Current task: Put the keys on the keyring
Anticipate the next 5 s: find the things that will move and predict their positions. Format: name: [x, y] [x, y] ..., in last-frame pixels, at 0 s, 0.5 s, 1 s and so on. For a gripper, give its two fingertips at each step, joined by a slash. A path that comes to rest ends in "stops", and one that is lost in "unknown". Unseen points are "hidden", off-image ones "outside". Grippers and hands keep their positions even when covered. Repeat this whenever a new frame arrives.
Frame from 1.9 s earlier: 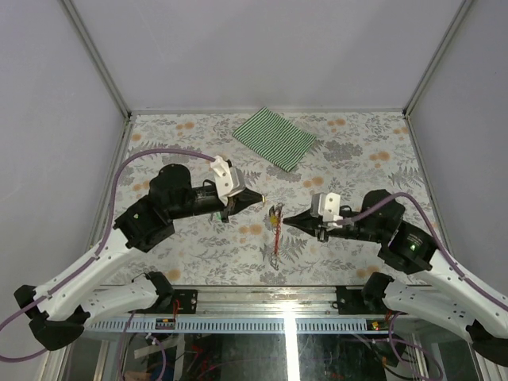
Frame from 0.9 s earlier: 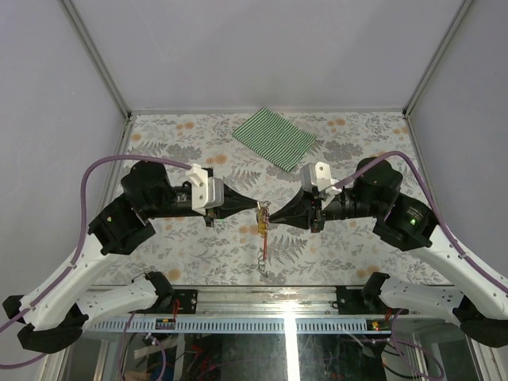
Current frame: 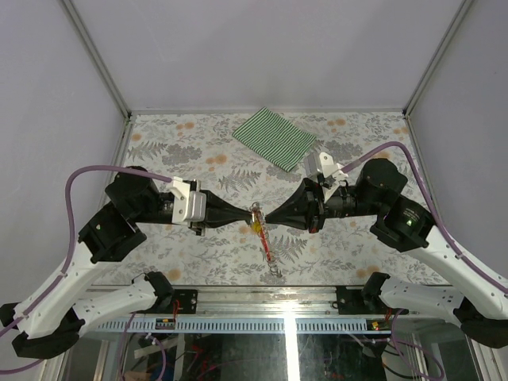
metal keyring holder with red handle: [264, 238] [267, 240] [276, 238] [281, 233] [278, 228] [274, 229] [270, 232] [266, 230] [267, 227] [271, 224] [271, 222]
key with yellow tag: [252, 219] [254, 219] [255, 217] [256, 216] [258, 215] [259, 214] [260, 213] [261, 209] [260, 203] stops
robot's left gripper: [253, 216]/[253, 217] [253, 216]/[253, 216] [254, 214]/[254, 214] [255, 213]/[255, 214] [256, 211]/[256, 211] [258, 211]/[258, 211] stops
robot's right gripper: [266, 218]/[266, 218] [270, 221]/[270, 221] [283, 218]/[283, 218] [284, 216]/[284, 216] [281, 207]/[281, 207] [272, 216]/[272, 216] [268, 216]/[268, 216] [268, 211]/[268, 211] [268, 207]/[268, 207] [270, 204]/[270, 204] [271, 202]/[271, 202]

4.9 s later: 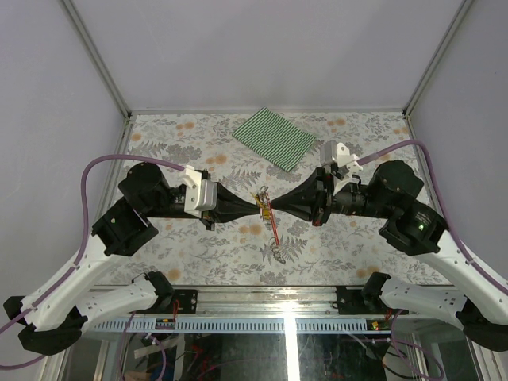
metal keyring holder with red handle: [271, 222] [271, 220] [272, 219] [272, 220] [274, 220] [276, 221] [275, 222] [272, 223] [270, 226] [265, 228] [264, 230]
key with yellow tag: [259, 201] [262, 205] [265, 209] [265, 209] [266, 209] [269, 209] [269, 211] [267, 213] [264, 217] [258, 223] [257, 225]
robot's left gripper: [261, 211]/[261, 211] [262, 209]/[262, 211] [258, 194]/[260, 209] [257, 193]/[258, 208] [264, 196]/[264, 209] [267, 198]/[267, 209] [270, 202]/[270, 209] [272, 205]/[272, 205] [268, 207]/[268, 208] [265, 214]/[265, 214] [262, 219]/[262, 219]
robot's right gripper: [271, 202]/[271, 202] [271, 202]/[271, 202] [273, 200]/[273, 200] [273, 203]/[273, 203] [275, 202]/[275, 202] [275, 202]/[275, 202] [275, 202]/[275, 202] [273, 204]/[273, 204] [283, 212]/[284, 206] [273, 218]/[274, 208] [267, 220]/[268, 209]

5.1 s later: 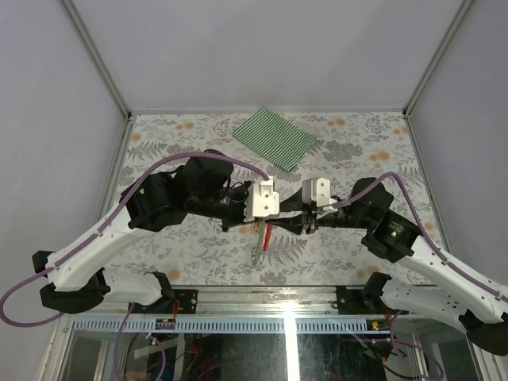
robot's right gripper: [265, 220]/[266, 210] [264, 221]/[264, 214] [263, 218]/[263, 215] [263, 218]/[263, 218] [263, 218]/[263, 218] [266, 220]/[266, 220] [266, 218]/[266, 218] [268, 216]/[268, 216] [269, 217]/[269, 217] [274, 221]/[274, 213] [276, 222]/[276, 213]

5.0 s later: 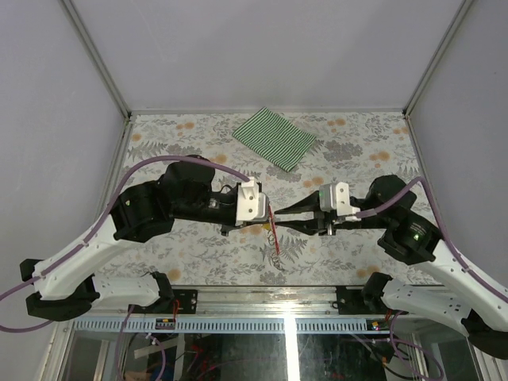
key with yellow tag: [267, 225] [261, 227] [262, 227] [263, 226] [264, 223] [265, 220] [267, 219] [268, 217] [268, 216] [269, 215] [271, 213]
robot's left gripper: [270, 220]/[270, 221] [267, 222]/[267, 223] [266, 221]/[266, 221] [266, 221]/[266, 221] [266, 218]/[266, 221] [262, 212]/[263, 223] [265, 213]/[266, 218] [266, 215]/[266, 216] [266, 215]/[266, 215] [268, 215]/[268, 215] [269, 212]/[270, 220]
robot's right gripper: [275, 222]/[275, 213] [272, 225]/[271, 215] [269, 225]/[268, 216] [267, 224]/[266, 219] [266, 217]/[266, 217] [270, 216]/[270, 216] [271, 214]/[271, 214] [272, 214]/[272, 214] [272, 213]/[272, 213] [273, 211]/[273, 211] [278, 207]/[278, 207]

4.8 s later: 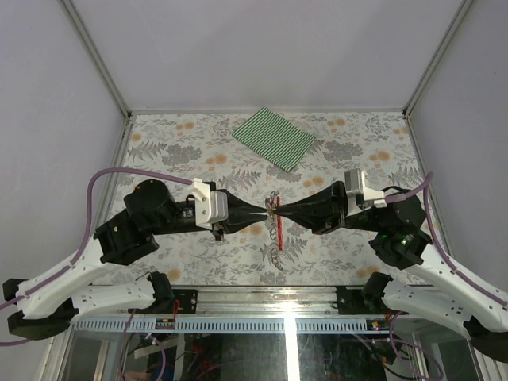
metal keyring holder with red handle: [276, 228] [275, 228] [271, 232] [275, 230] [275, 228] [273, 228] [270, 231] [271, 233] [270, 235] [270, 238] [269, 241]
key with yellow tag: [271, 213] [272, 214] [272, 217] [272, 221] [271, 222] [269, 223] [265, 225] [264, 225] [264, 226] [265, 228] [268, 229]
robot's left gripper: [269, 213]/[269, 217] [263, 207]/[264, 218] [272, 207]/[273, 219] [276, 215]/[276, 219] [276, 216]/[276, 216] [275, 216]/[275, 216] [269, 218]/[269, 218] [269, 218]/[269, 219] [269, 217]/[269, 219] [261, 216]/[261, 226] [264, 220]/[263, 231]
robot's right gripper: [275, 208]/[275, 208] [278, 207]/[278, 207] [277, 212]/[277, 212] [276, 215]/[276, 215] [279, 219]/[279, 212] [279, 220]/[280, 209] [273, 221]/[274, 209] [270, 219]/[270, 213] [270, 217]/[270, 217] [271, 224]/[271, 224] [274, 227]/[274, 227]

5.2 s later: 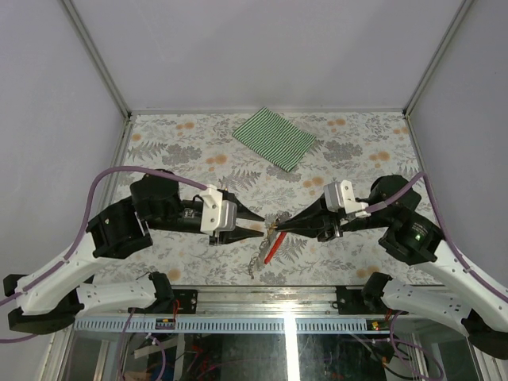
metal keyring holder with red handle: [270, 242] [271, 243] [272, 242] [275, 241] [275, 236] [274, 230] [280, 221] [283, 220] [289, 220] [292, 234] [292, 240]
key with yellow tag: [270, 229] [271, 231] [271, 232] [272, 231] [274, 223] [274, 215] [273, 212] [273, 212] [289, 206] hidden hidden
robot's left gripper: [266, 224]/[266, 234] [269, 227]/[268, 234] [270, 231]/[270, 231] [270, 227]/[270, 228] [273, 224]/[273, 224] [273, 216]/[273, 216] [273, 209]/[273, 211] [271, 200]/[274, 211] [259, 173]/[271, 190] [224, 166]/[247, 177] [215, 169]/[239, 176]
robot's right gripper: [276, 227]/[276, 227] [276, 228]/[276, 228] [276, 228]/[276, 228] [277, 223]/[277, 223] [277, 219]/[277, 219] [280, 208]/[280, 208] [281, 200]/[281, 200] [283, 198]/[283, 198] [295, 202]/[295, 202] [299, 221]/[299, 221] [296, 226]/[296, 226]

